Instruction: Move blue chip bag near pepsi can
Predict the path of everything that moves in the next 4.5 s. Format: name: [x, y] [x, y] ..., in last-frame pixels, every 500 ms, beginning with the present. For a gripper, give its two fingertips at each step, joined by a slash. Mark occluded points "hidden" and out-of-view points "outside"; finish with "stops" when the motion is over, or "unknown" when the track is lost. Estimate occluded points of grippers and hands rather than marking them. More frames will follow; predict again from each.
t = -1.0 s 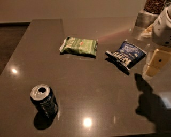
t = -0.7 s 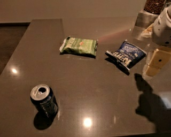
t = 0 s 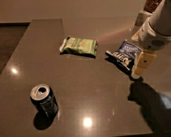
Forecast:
blue chip bag: [127, 55] [127, 55] [127, 55] [127, 56] [125, 60] [123, 66] [121, 71] [109, 81] [97, 86] [87, 87]
robot gripper: [135, 77]/[132, 38] [129, 77]/[125, 42] [127, 76]/[121, 44] [125, 74]/[121, 50] [123, 73]/[120, 55] [120, 72]/[118, 60] [117, 71]/[117, 65] [105, 81]/[106, 74] [94, 86]/[95, 78] [85, 86]/[86, 78]

